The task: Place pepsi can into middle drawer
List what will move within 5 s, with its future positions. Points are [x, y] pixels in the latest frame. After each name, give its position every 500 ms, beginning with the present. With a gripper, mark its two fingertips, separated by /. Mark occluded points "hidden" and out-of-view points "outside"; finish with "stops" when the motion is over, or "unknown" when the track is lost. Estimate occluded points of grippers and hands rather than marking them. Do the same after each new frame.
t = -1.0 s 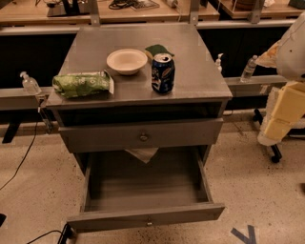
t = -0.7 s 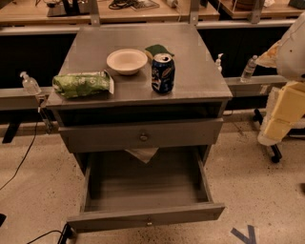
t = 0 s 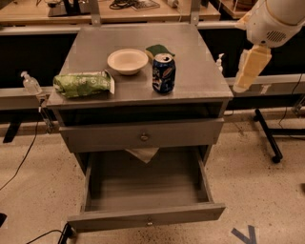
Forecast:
blue pepsi can: [163, 73] [163, 73] [163, 73] [163, 73] [163, 73] [163, 73] [163, 73] [165, 72] [171, 70] [179, 64] [186, 61]
robot gripper with yellow fingers: [238, 90]/[236, 25] [224, 76]/[228, 18] [211, 65]/[219, 14] [196, 67]/[203, 23] [185, 68]/[193, 28] [175, 69]/[184, 33] [162, 71]/[172, 36] [158, 69]/[165, 46] [166, 67]/[171, 51] [176, 63]/[180, 45] [184, 60]/[188, 40]

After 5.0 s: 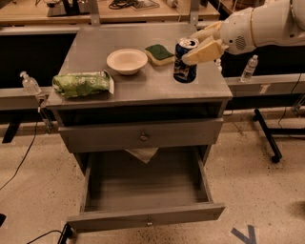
blue pepsi can: [186, 61] [178, 77] [167, 98] [163, 106] [153, 130] [153, 148] [153, 156] [159, 162] [165, 167] [163, 173] [157, 180]
robot gripper with yellow fingers: [184, 60]/[188, 40] [177, 77]/[180, 56] [166, 100]/[169, 78] [162, 107]/[166, 85] [153, 130]/[156, 110] [154, 152]/[158, 130] [154, 160]/[158, 138] [159, 166]/[163, 146] [163, 173]/[169, 153] [161, 177]/[166, 159] [155, 183]/[161, 166]

